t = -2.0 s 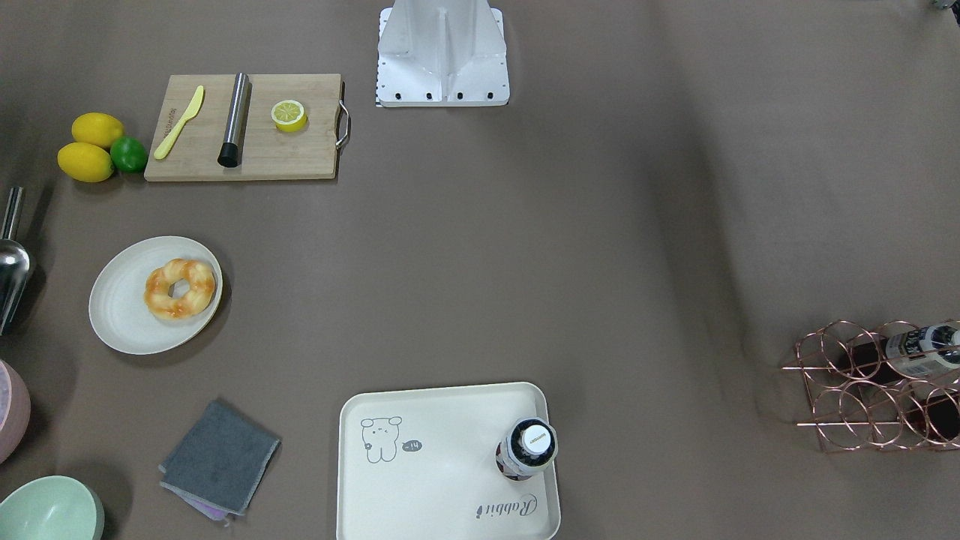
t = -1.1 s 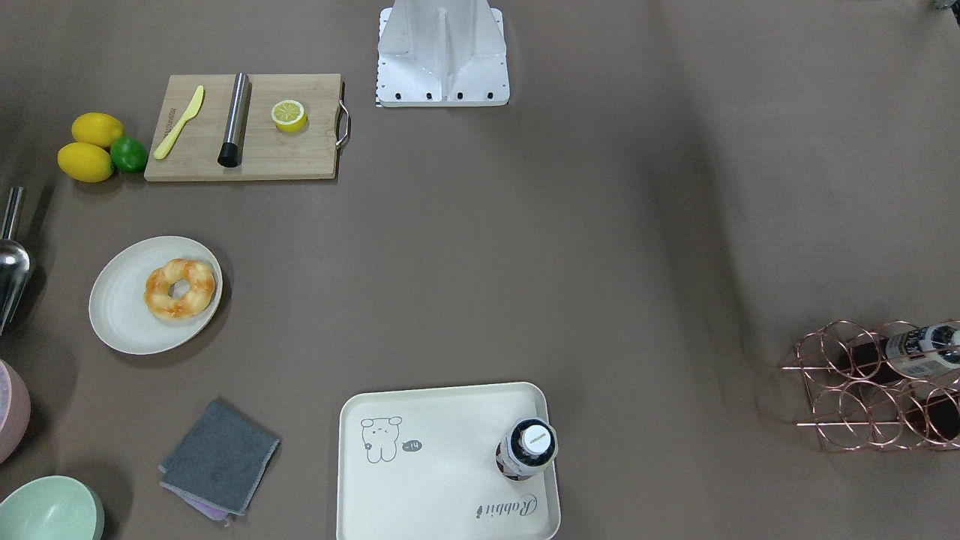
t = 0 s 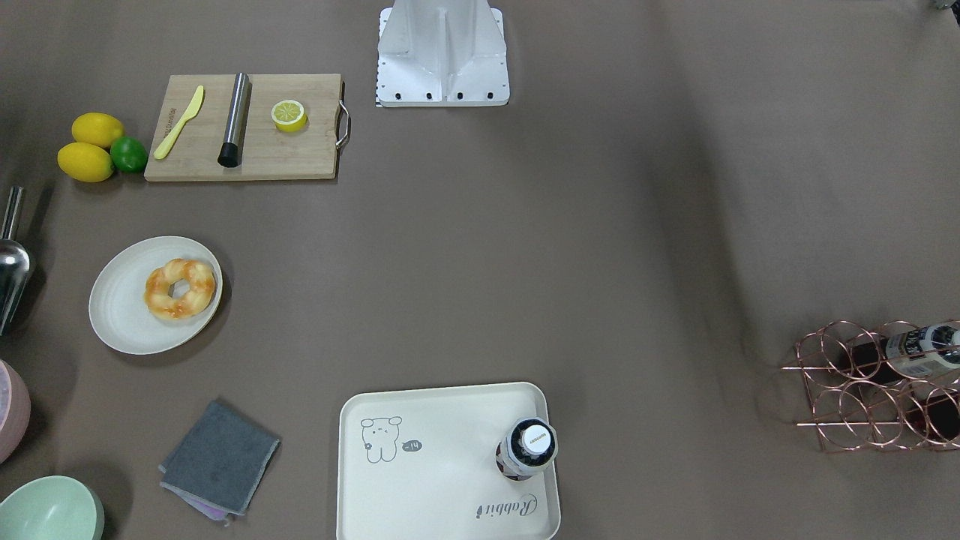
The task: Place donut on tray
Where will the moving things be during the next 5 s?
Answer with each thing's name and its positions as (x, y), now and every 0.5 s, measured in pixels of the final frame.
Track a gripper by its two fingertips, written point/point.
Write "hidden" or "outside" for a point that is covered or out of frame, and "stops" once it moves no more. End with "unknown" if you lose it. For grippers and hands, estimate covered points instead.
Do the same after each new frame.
white round plate: (156, 295) (156, 295) (156, 295) (156, 295) (156, 295) (156, 295) (156, 295) (156, 295) (156, 295) (156, 295) (175, 297)
golden donut: (180, 289) (180, 289) (180, 289) (180, 289) (180, 289) (180, 289) (180, 289) (180, 289) (180, 289) (180, 289) (200, 292)
black robot gripper: outside outside outside outside outside outside (78, 276)/(75, 272) (91, 281)/(88, 276) (106, 286)/(103, 281) (121, 291)/(118, 286) (133, 291)/(130, 288)

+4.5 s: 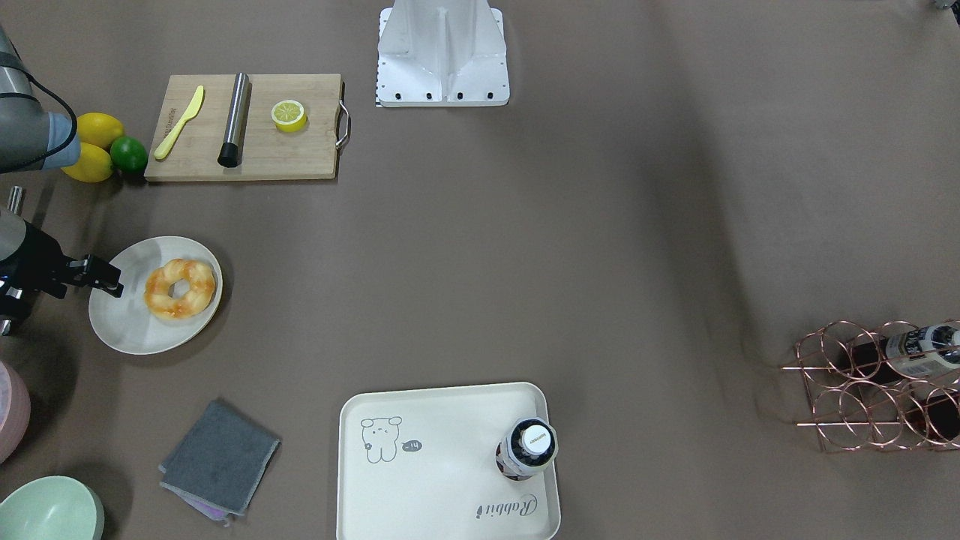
white round plate: (156, 295) (176, 297) (195, 299) (219, 305) (288, 359) (358, 414) (401, 449) (408, 456) (415, 463) stops
golden donut: (180, 289) (201, 292) (221, 295) (246, 301) (315, 356) (385, 410) (427, 446) (433, 458) (439, 469) stops
black robot gripper: (122, 291)/(118, 287) (133, 291)/(130, 288) (144, 291)/(141, 289) (160, 295)/(157, 293) (233, 341)/(230, 341) (306, 388)/(302, 388) (353, 419)/(348, 419) (364, 429)/(360, 426) (371, 438)/(366, 432) (260, 391)/(256, 385) (150, 344)/(147, 338)

